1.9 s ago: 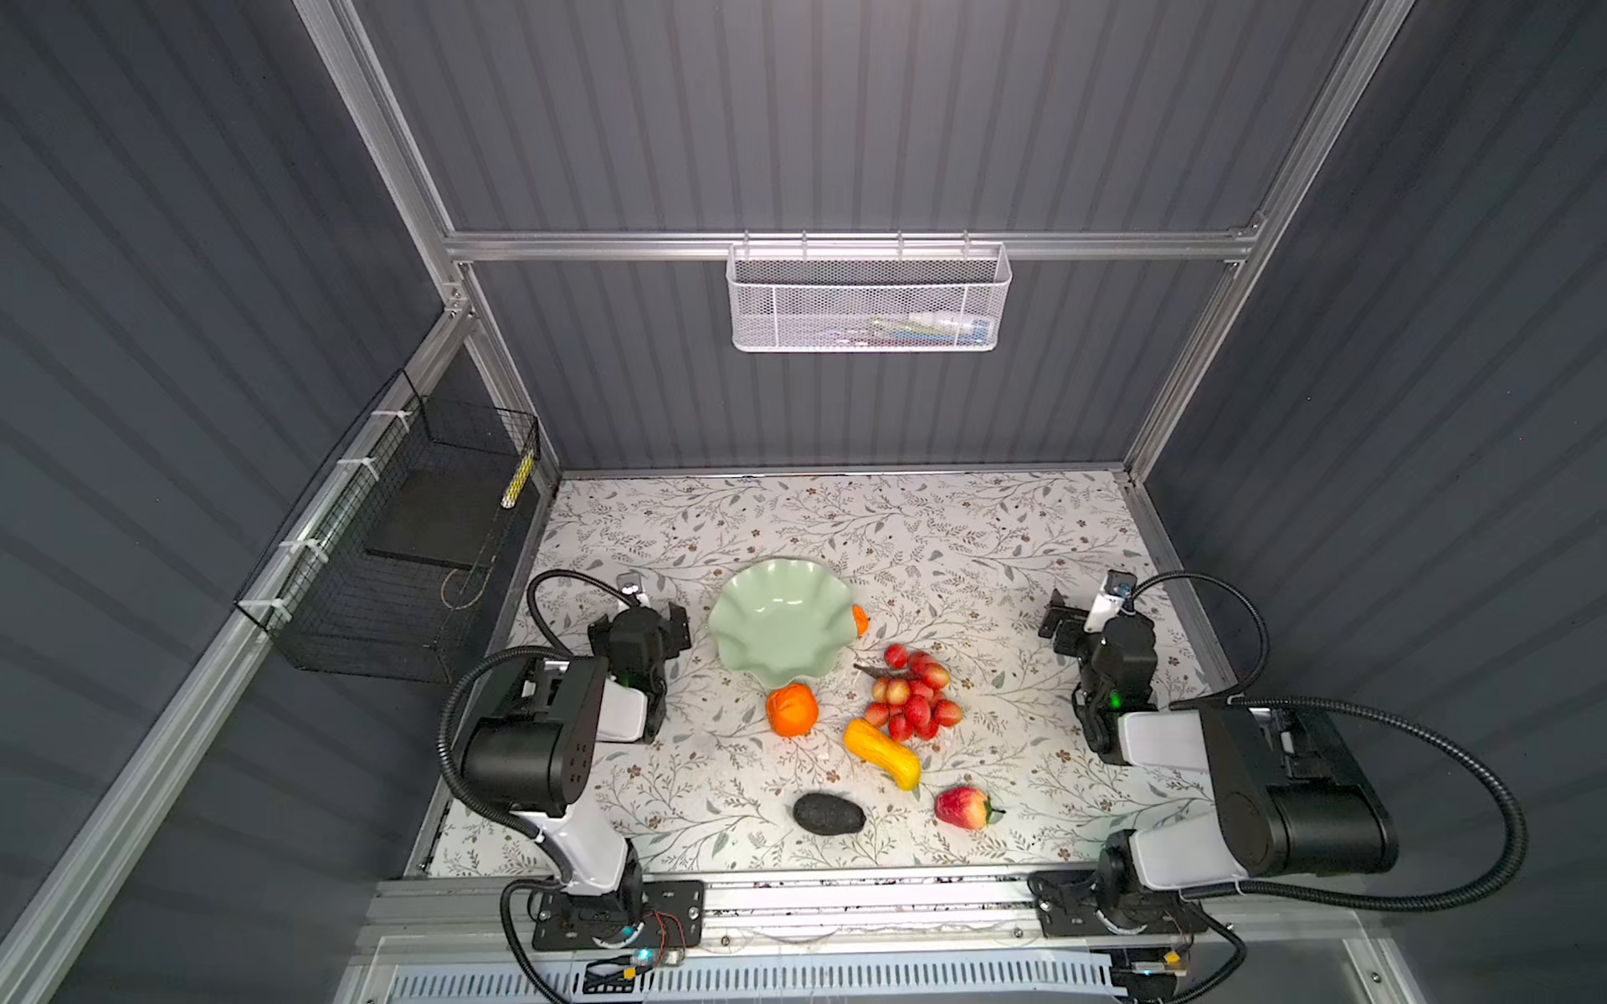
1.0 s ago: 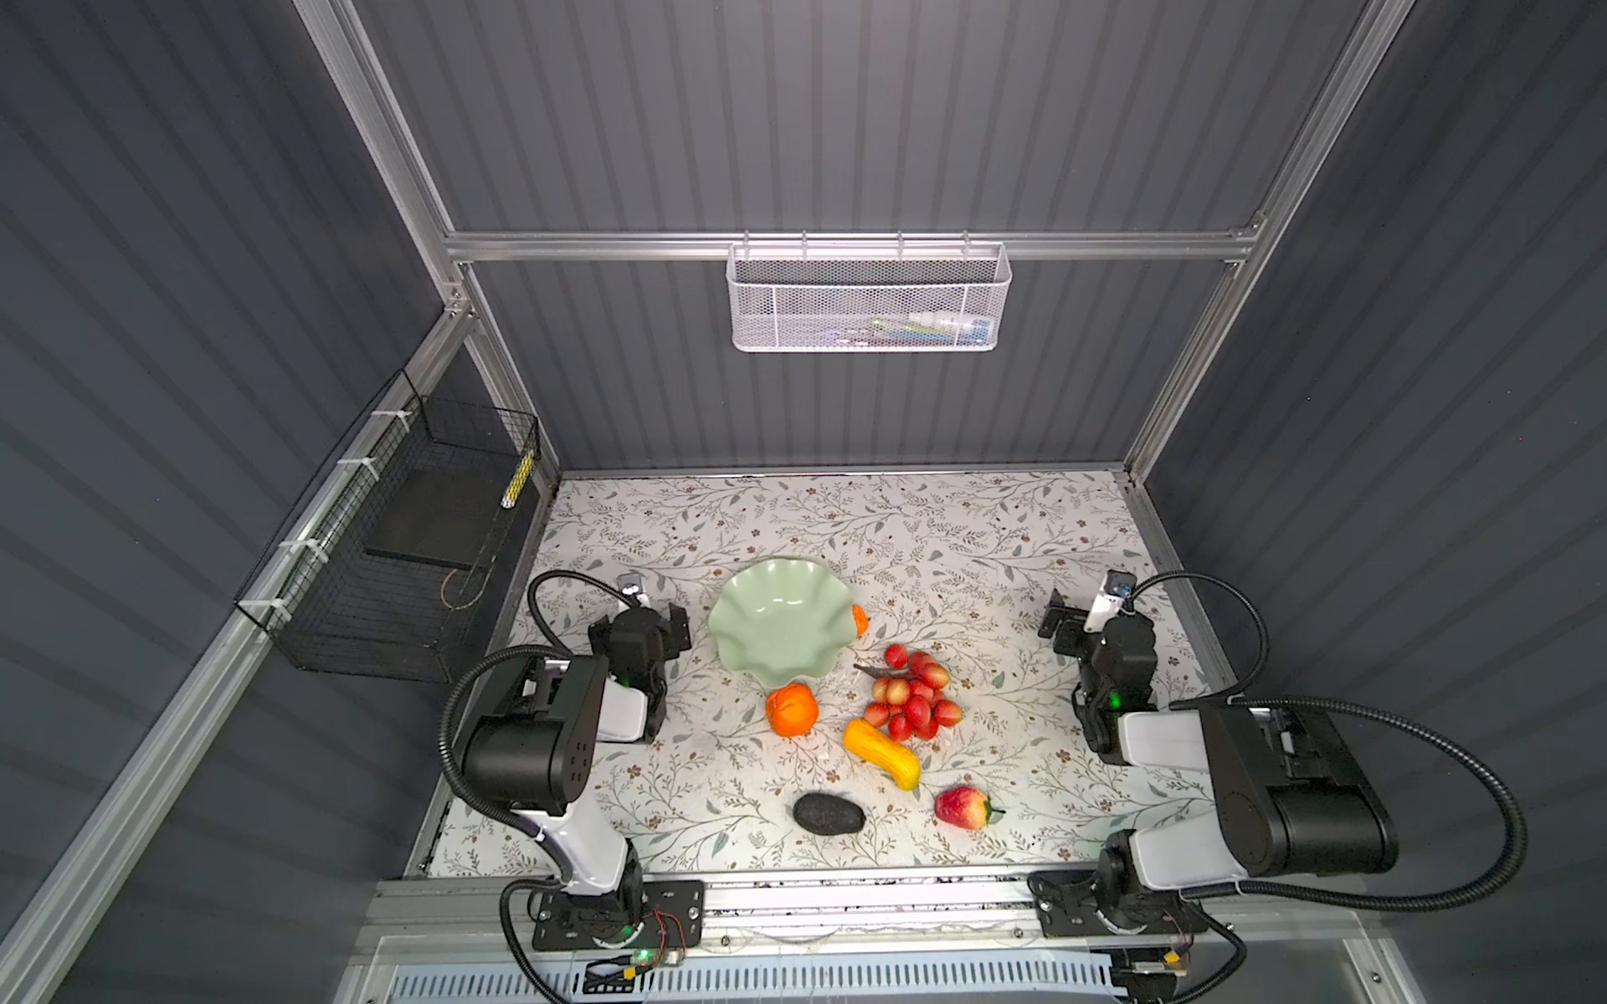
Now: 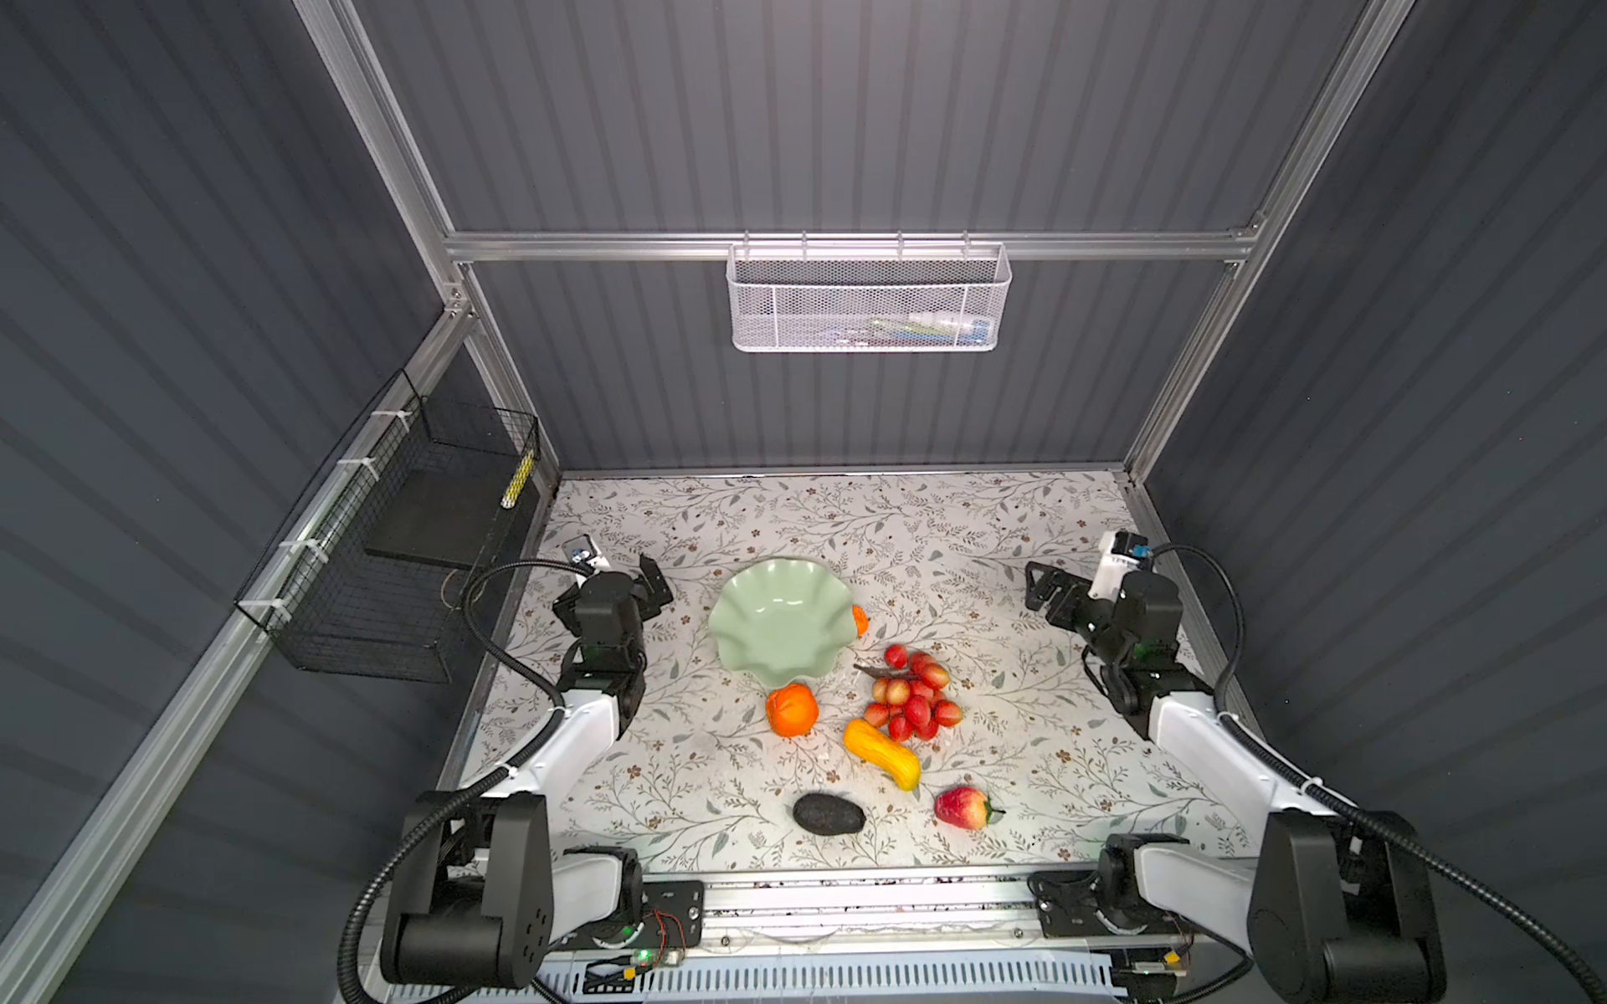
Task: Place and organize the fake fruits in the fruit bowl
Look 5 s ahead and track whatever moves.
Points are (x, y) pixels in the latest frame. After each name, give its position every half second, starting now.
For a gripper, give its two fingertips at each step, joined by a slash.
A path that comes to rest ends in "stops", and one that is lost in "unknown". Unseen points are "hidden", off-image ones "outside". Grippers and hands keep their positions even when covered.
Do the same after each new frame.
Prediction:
red-yellow apple-like fruit: (967, 806) (967, 806) (967, 806) (967, 806) (954, 695) hidden (796, 620) stops
robot's left gripper: (582, 585)/(644, 559) (599, 567)/(662, 547) (601, 573)/(663, 551) (597, 580)/(659, 557) (595, 580)/(657, 556) (602, 587)/(663, 561) (627, 605)/(683, 579) (655, 613)/(707, 592) (729, 670)/(779, 663) (757, 720)/(813, 722) (782, 701)/(815, 703)
robot's right gripper: (1027, 566)/(1079, 583) (945, 689)/(997, 688) (946, 794)/(1001, 794) (943, 796)/(973, 796) (911, 648)/(941, 646) (802, 576)/(827, 569) (778, 614)/(804, 604) (766, 587)/(811, 573) (855, 522)/(906, 524) (877, 534)/(927, 541) (895, 541)/(945, 549)

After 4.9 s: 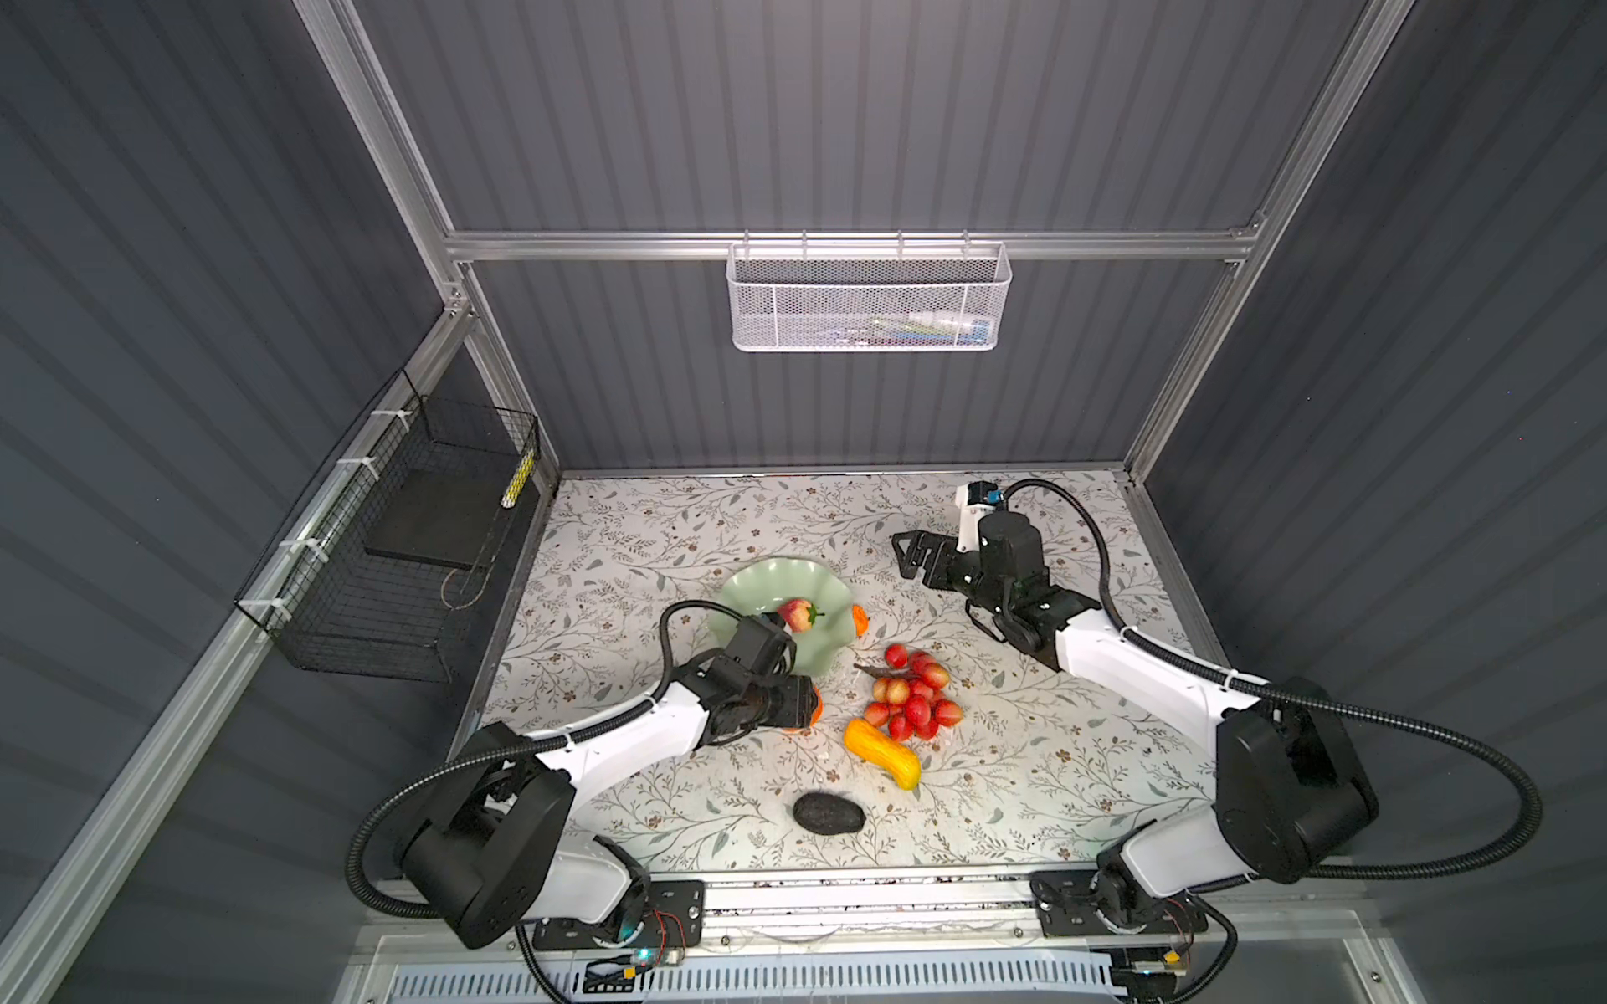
large orange: (796, 708) (800, 691) (785, 638) (776, 622) stops
long yellow fruit: (884, 753) (884, 753) (884, 753) (882, 753) (877, 748) (843, 687) (815, 614) (813, 627) stops
robot's left gripper: (778, 702)/(815, 703) (780, 707)/(813, 713) (763, 603)/(798, 606) (758, 620)/(800, 623) (709, 547)/(775, 546) (668, 624)/(734, 612) (684, 653)/(746, 649) (736, 659)/(785, 667) (813, 746)/(854, 787) (808, 787)/(847, 833) (815, 733)/(838, 755)
robot's right gripper: (894, 539)/(944, 547) (896, 556)/(947, 559) (876, 618)/(926, 600) (864, 733)/(896, 703) (871, 762)/(893, 740) (837, 698)/(852, 684) (795, 609)/(812, 602) (810, 577)/(854, 563) (900, 555)/(957, 550) (915, 551)/(972, 550) (923, 549)/(980, 551)

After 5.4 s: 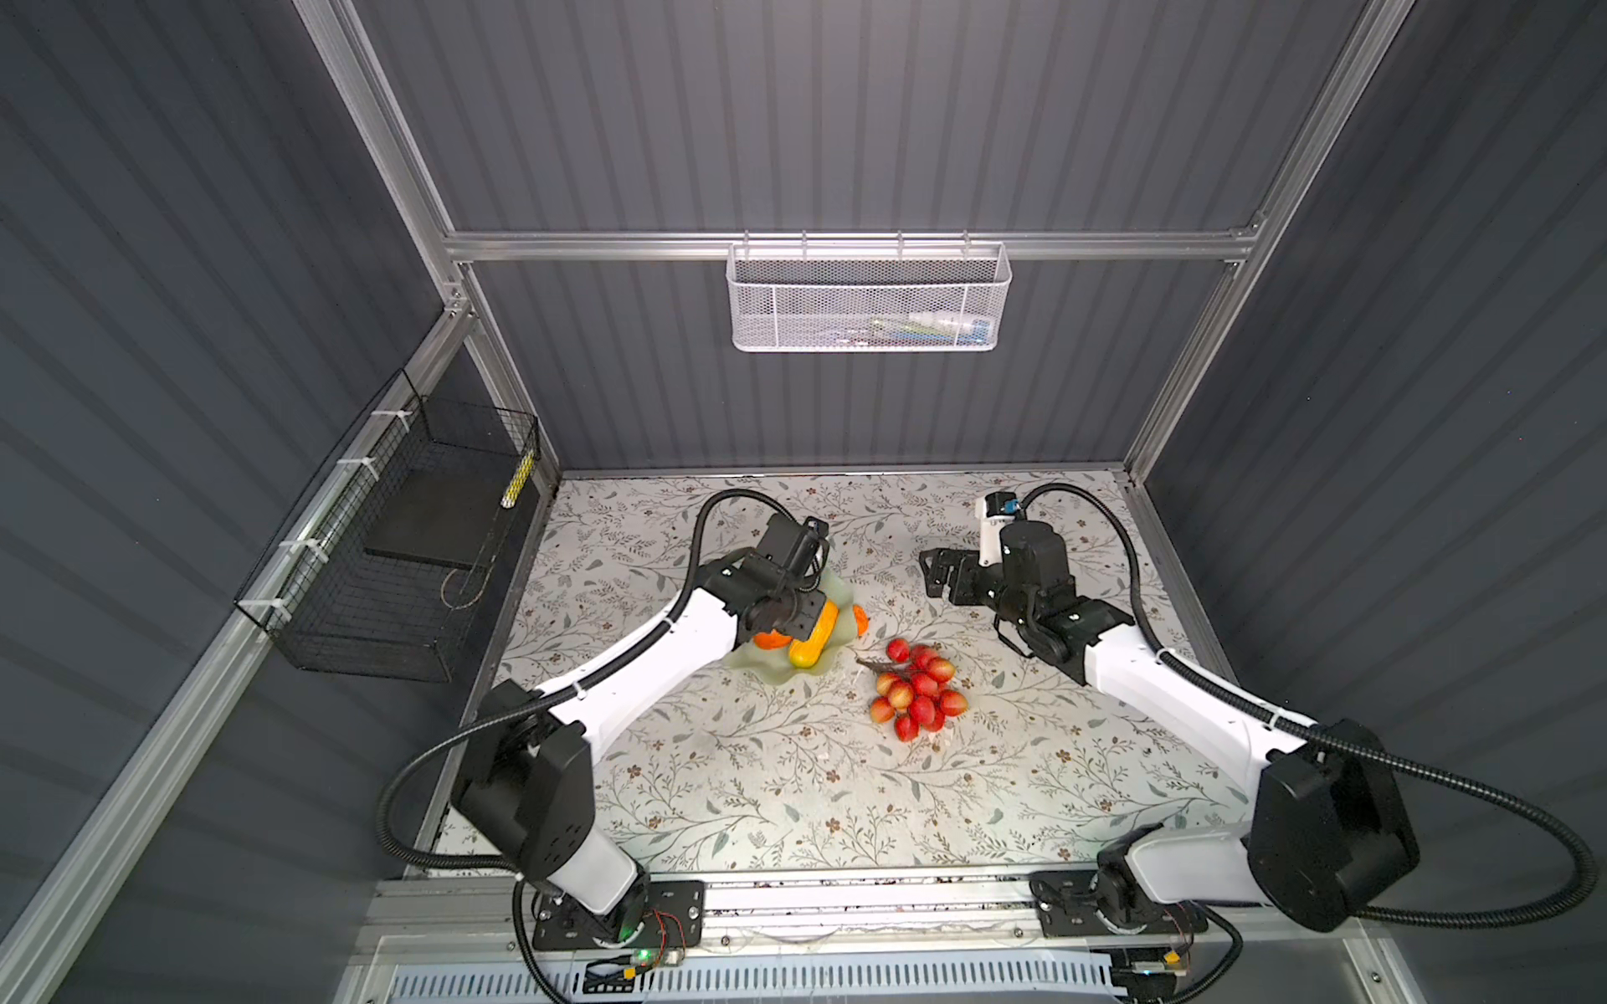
small orange fruit: (856, 620) (856, 620) (856, 620) (857, 620) (856, 619) (854, 617) (854, 607) (839, 604) (815, 625) (813, 630) hidden
robot's left gripper: (786, 597)/(812, 610) (779, 600)/(816, 616) (719, 554)/(782, 565) (646, 563)/(714, 555) (638, 565)/(706, 554) (637, 565)/(705, 554) (638, 572)/(705, 559) (638, 578)/(705, 564) (647, 573)/(714, 561) (768, 570)/(819, 584) (894, 638)/(941, 671)
robot's right gripper: (921, 556)/(978, 558) (906, 588)/(952, 585) (863, 614)/(900, 599) (857, 631)/(887, 617) (848, 636)/(876, 622) (838, 629)/(864, 617) (856, 615)/(877, 605) (810, 611)/(830, 596) (796, 633)/(825, 610) (901, 546)/(952, 543) (972, 558)/(1022, 576)

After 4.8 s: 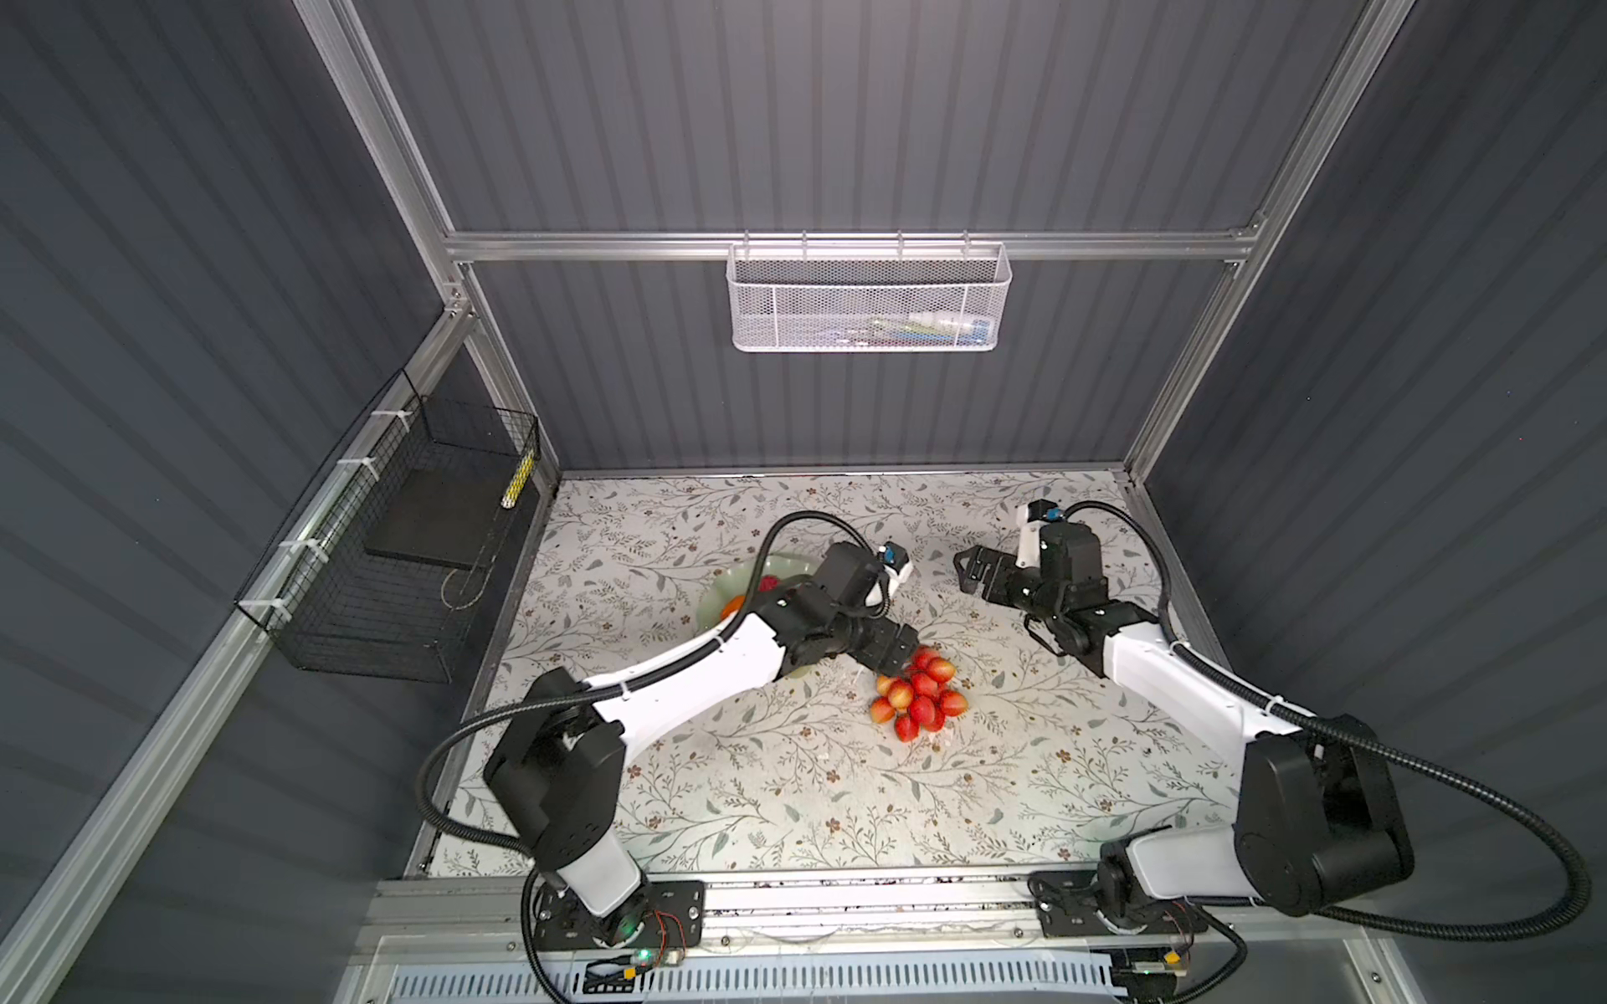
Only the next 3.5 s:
bunch of red berries: (916, 690) (916, 690) (916, 690) (916, 693) (831, 608) (799, 625) stops
robot's left gripper: (865, 614)/(913, 644) (913, 641)/(958, 675) (921, 659)/(956, 686) (905, 660)/(925, 676) (832, 575)/(858, 589) (765, 547)/(803, 564) (635, 589)/(703, 590) (591, 636)/(653, 623)
robot's right gripper: (956, 558)/(1007, 572) (978, 563)/(1026, 585) (985, 561)/(1030, 585) (985, 561)/(1027, 587) (981, 560)/(1021, 587) (977, 562)/(1015, 590) (1007, 560)/(1058, 581) (1051, 604)/(1117, 615)

